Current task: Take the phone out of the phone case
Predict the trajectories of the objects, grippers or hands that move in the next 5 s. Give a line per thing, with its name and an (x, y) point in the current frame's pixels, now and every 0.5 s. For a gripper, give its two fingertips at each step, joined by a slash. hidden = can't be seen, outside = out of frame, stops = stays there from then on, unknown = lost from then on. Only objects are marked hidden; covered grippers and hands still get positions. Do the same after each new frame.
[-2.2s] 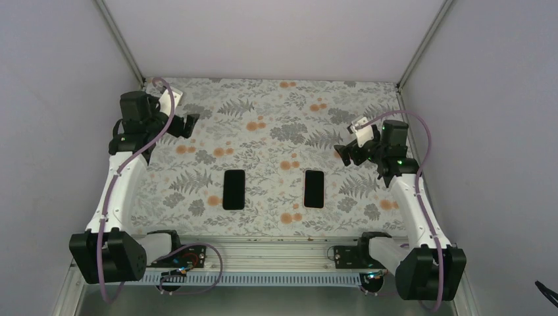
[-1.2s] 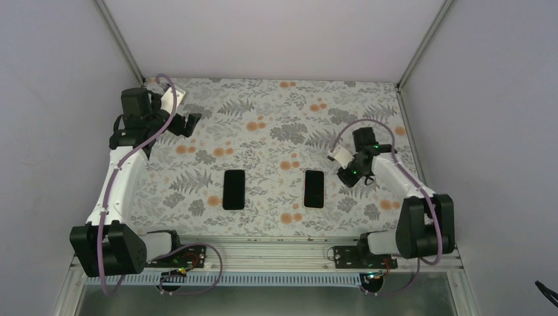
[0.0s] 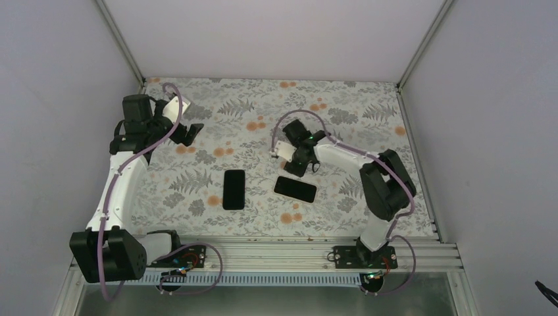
black phone with magenta edge: (295, 189) (295, 189) (295, 189) (295, 188) (296, 187) (292, 182) (282, 168) (271, 155) (266, 149) (266, 146) (267, 139)
beige phone case: (295, 189) (295, 189) (295, 189) (295, 188) (296, 187) (292, 182) (282, 168) (271, 155) (266, 149) (266, 146) (268, 138)
robot's left gripper: (179, 107)/(202, 125) (181, 106)/(204, 124) (183, 106)/(205, 124) (189, 113)/(209, 131) (195, 118)/(213, 136) (219, 127)/(232, 142) (246, 137)/(254, 146) (251, 137)/(259, 143) (257, 142)/(261, 145) (258, 140)/(259, 141) (252, 127)/(252, 130)
robot's right gripper: (290, 171)/(295, 160) (300, 199)/(305, 174) (301, 202)/(306, 177) (299, 198)/(304, 175) (298, 197)/(302, 177) (298, 192)/(302, 173) (281, 162)/(288, 143) (270, 159)/(277, 141) (268, 157)/(275, 139) (266, 156)/(275, 135) (301, 144)/(310, 125)

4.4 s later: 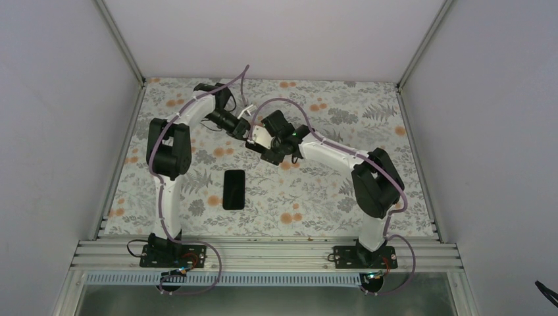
black phone with magenta edge: (265, 148) (267, 141) (269, 134) (268, 135) (269, 134) stops
beige phone case: (265, 148) (267, 140) (269, 133) (269, 134) (270, 133) stops
robot's left gripper: (258, 141)/(259, 142) (254, 132)/(254, 134) (258, 130)/(258, 133) (258, 131)/(259, 135) (259, 130)/(259, 134) (261, 129)/(261, 133) stops
robot's right gripper: (267, 155)/(274, 137) (296, 144)/(307, 121) (296, 145)/(303, 129) (294, 140)/(299, 126) (294, 136)/(300, 124) (296, 134)/(302, 121) (297, 133)/(303, 120) stops

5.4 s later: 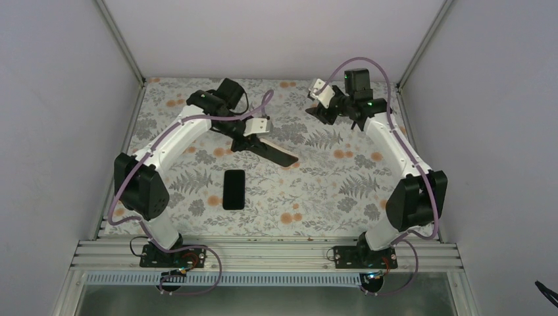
black phone with magenta edge: (276, 153) (275, 154) (275, 154) (275, 153) (275, 152) (272, 152) (269, 151) (265, 153) (270, 139) (295, 84) (288, 72)
beige phone case: (276, 152) (276, 153) (276, 153) (275, 152) (275, 151) (272, 151) (270, 150) (266, 152) (270, 139) (297, 84) (290, 72)
robot's left gripper: (266, 147)/(265, 150) (265, 148)/(265, 151) (266, 148)/(265, 151) (267, 148)/(266, 151) (266, 147)/(266, 150) (267, 143)/(267, 146) (266, 144)/(265, 147) (262, 146)/(261, 149) (265, 109)/(267, 139) (272, 78)/(287, 108) (280, 73)/(300, 97)
robot's right gripper: (306, 111)/(313, 97) (307, 139)/(312, 124) (301, 161)/(304, 145) (298, 159)/(301, 143) (298, 156)/(301, 141) (296, 149)/(301, 135) (283, 152)/(285, 139) (271, 156)/(271, 152) (278, 142)/(278, 141) (303, 84)/(305, 83) (294, 81)/(295, 80)

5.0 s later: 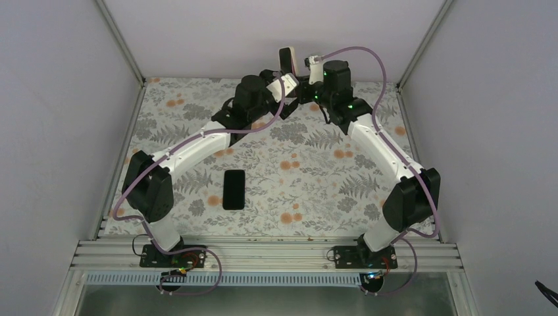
black phone with magenta edge: (288, 71) (288, 68) (288, 65) (287, 65) (292, 54) (296, 44) (296, 52) (284, 67) (253, 94) (208, 128) (197, 158)
beige phone case: (289, 71) (290, 68) (290, 65) (290, 65) (295, 55) (299, 46) (299, 54) (300, 71) (309, 94) (319, 133) (319, 154)
robot's left gripper: (280, 73)/(300, 97) (276, 70)/(298, 93) (272, 67)/(295, 88) (272, 72)/(286, 84) (280, 65)/(292, 73) (289, 60)/(291, 62) (289, 66)/(291, 68) (276, 78)/(278, 79) (244, 106)/(245, 108) (205, 139)/(206, 140) (194, 165)/(194, 170)
robot's right gripper: (294, 80)/(295, 80) (295, 76)/(296, 76) (292, 75)/(293, 75) (285, 78)/(287, 78) (290, 69)/(291, 69) (291, 59)/(293, 59) (294, 66)/(295, 66) (302, 83)/(303, 83) (323, 103)/(324, 103) (326, 142)/(327, 141) (326, 157)/(327, 157)

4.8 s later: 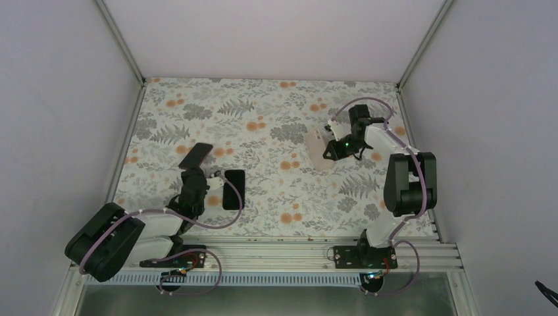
black phone in black case: (234, 189) (234, 189) (234, 189) (234, 189) (234, 189) (234, 189) (235, 185) (240, 179) (248, 172) stops
robot's left gripper: (194, 163)/(195, 165) (197, 158)/(201, 180) (214, 149)/(217, 176) (229, 152)/(229, 153) (231, 164)/(231, 165) (231, 165)/(231, 166) (230, 167)/(230, 167) (225, 167)/(226, 167) (224, 171)/(226, 180) (197, 130)/(211, 152) (190, 121)/(207, 141)
robot's right gripper: (325, 156)/(326, 156) (327, 160)/(338, 157) (319, 148)/(330, 139) (278, 190)/(278, 189) (248, 213)/(248, 213) (238, 215)/(238, 214) (242, 209)/(241, 208) (255, 195)/(255, 194) (267, 174)/(271, 159) (263, 175)/(262, 151) (260, 179)/(258, 157)

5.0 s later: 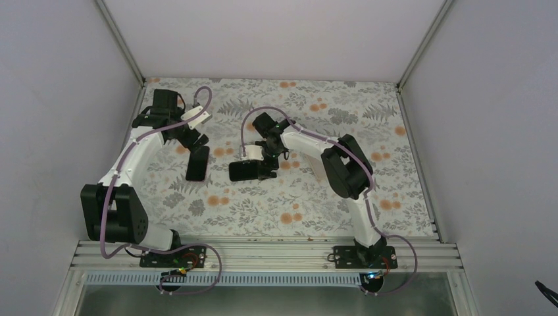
black phone in black case: (249, 170) (249, 170) (253, 170) (255, 156) (247, 135) (245, 133) (244, 134) (246, 137) (256, 134) (263, 133) (264, 131)
robot's left gripper: (190, 121)/(207, 141) (189, 119)/(208, 139) (199, 126)/(216, 143) (216, 133)/(228, 145) (229, 136)/(234, 141) (232, 135)/(234, 137) (233, 136)/(234, 136) (234, 137)/(235, 138) (248, 125)/(248, 128) (250, 132)/(250, 134) (251, 131)/(251, 133)
robot's right gripper: (260, 180)/(258, 157) (260, 178)/(258, 156) (258, 178)/(256, 161) (261, 167)/(263, 148) (251, 147)/(256, 128) (248, 145)/(253, 126) (248, 146)/(253, 127) (251, 152)/(257, 125) (286, 134)/(292, 113) (291, 133)/(296, 114) (291, 136)/(295, 119)

